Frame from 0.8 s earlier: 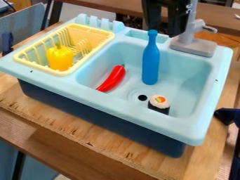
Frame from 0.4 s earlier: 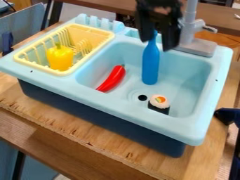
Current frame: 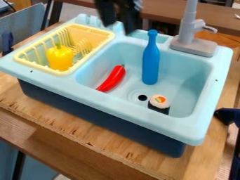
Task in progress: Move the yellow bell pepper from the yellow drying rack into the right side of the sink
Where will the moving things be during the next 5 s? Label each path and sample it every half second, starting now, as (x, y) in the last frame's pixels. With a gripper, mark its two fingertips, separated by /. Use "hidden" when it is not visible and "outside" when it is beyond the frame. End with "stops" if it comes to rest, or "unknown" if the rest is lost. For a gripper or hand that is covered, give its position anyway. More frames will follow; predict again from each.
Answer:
yellow bell pepper: (60, 57) (60, 57) (60, 57) (60, 57) (60, 57) (60, 57) (60, 57) (60, 57) (59, 58) (63, 44) (96, 27)
black robot gripper: (109, 25)/(130, 33) (78, 20)/(98, 26) (54, 19)/(74, 24) (43, 22)/(63, 29) (42, 27)/(63, 33) (39, 36)/(60, 43) (44, 41)/(61, 47) (48, 45)/(63, 51) (52, 47)/(61, 50) (57, 29)/(63, 31) (87, 10)/(93, 11)

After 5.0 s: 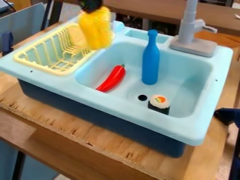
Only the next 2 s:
yellow bell pepper: (96, 27) (136, 50) (151, 62) (166, 71) (182, 78)
black robot gripper: (87, 10)/(93, 11) (132, 33)/(138, 35) (147, 47)/(153, 48) (163, 57)/(169, 58) (180, 64)/(186, 66)

